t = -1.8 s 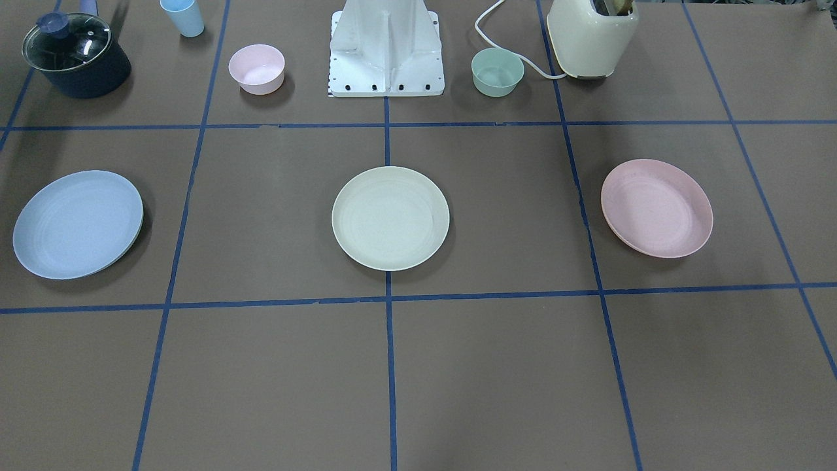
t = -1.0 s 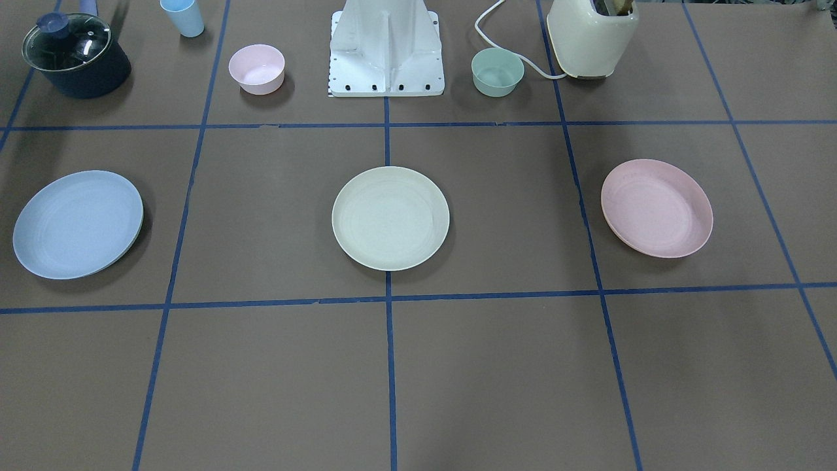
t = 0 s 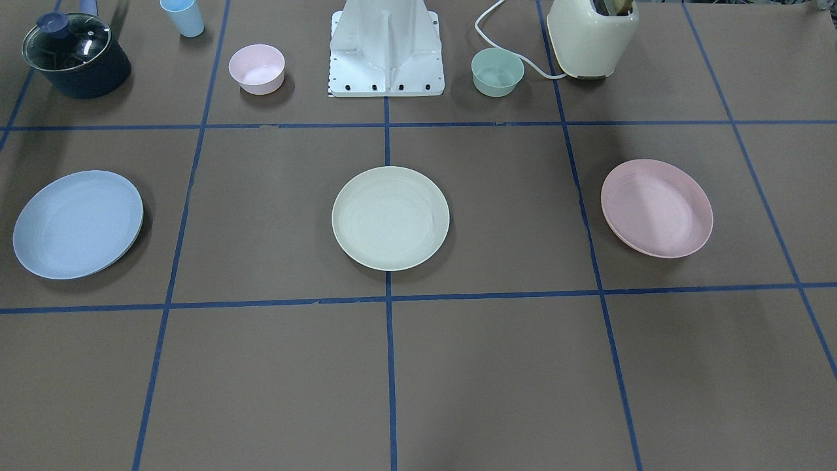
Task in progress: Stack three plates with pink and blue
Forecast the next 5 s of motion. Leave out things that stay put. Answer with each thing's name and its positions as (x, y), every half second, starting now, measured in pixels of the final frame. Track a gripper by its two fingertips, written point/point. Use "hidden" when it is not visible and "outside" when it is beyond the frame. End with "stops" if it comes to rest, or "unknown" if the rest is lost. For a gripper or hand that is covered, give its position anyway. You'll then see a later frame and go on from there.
pink plate: (657, 208) (657, 208) (657, 208) (654, 203) (650, 196) (646, 193) (641, 190) (592, 191) (542, 192) (505, 187) (468, 183)
robot's left gripper: outside (798, 181)/(761, 177) (744, 187)/(709, 185) (713, 197)/(683, 194) (694, 197)/(689, 196) (693, 193)/(690, 193) (692, 185)/(691, 185) (668, 186)/(667, 186) (591, 183)/(590, 183) (521, 175)/(519, 175) (502, 170)/(500, 171)
robot's right gripper: outside outside outside outside outside outside outside outside (29, 225)/outside (47, 231)/outside (51, 224)/(13, 229)

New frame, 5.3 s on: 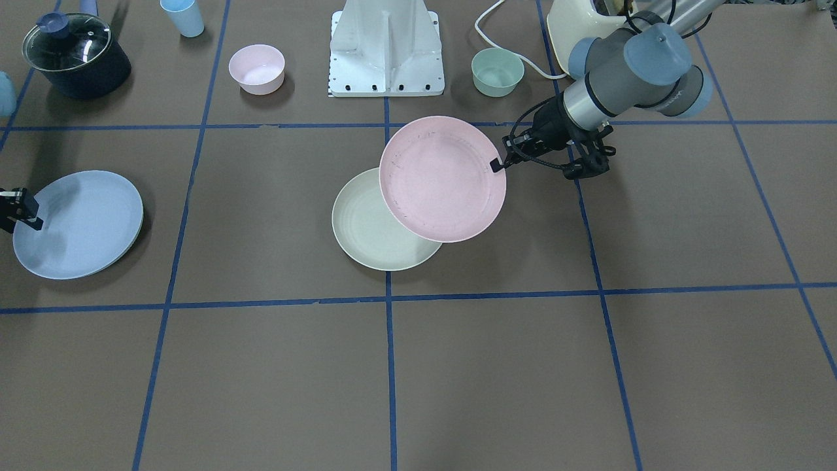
pink plate: (442, 179) (419, 184) (405, 200) (391, 217) stops
blue plate: (79, 225) (84, 220) (79, 218) (73, 216) (79, 218) (132, 220) (215, 216) (301, 207) (383, 199) (389, 209) (391, 213)
robot's left gripper: (494, 168)/(493, 168) (473, 170)/(472, 170) (447, 184)/(446, 184) (447, 190)/(442, 191) (471, 180)/(439, 186) (513, 182)/(475, 185) (583, 186)/(541, 184) (636, 192)/(592, 187) (645, 194)/(601, 189) (651, 194)/(606, 189) (660, 194)/(615, 190)
robot's right gripper: (46, 226)/(22, 229) (40, 226)/(35, 227) (34, 221)/(30, 222) (19, 216)/(17, 217) (22, 216)/(21, 216) (75, 218)/(73, 218) (174, 227)/(173, 227) (287, 213)/(285, 213) (330, 197)/(328, 197) (341, 199)/(337, 200) (328, 212)/(298, 213)

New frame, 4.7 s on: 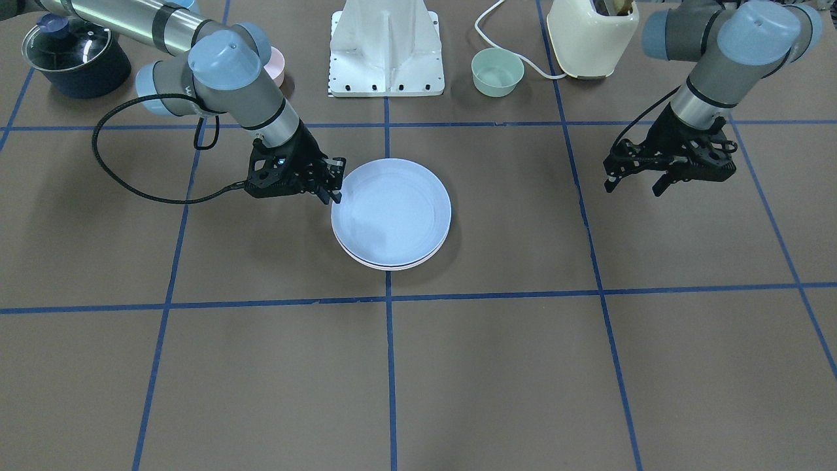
robot's left gripper: (652, 193)/(608, 189) (676, 195)/(631, 190) (785, 186)/(732, 176) outside/(820, 168) outside/(832, 172) outside outside outside outside outside outside
robot's right gripper: (340, 203)/(331, 203) (309, 216)/(271, 216) (192, 198)/(137, 201) (54, 174)/outside outside outside outside outside outside stops

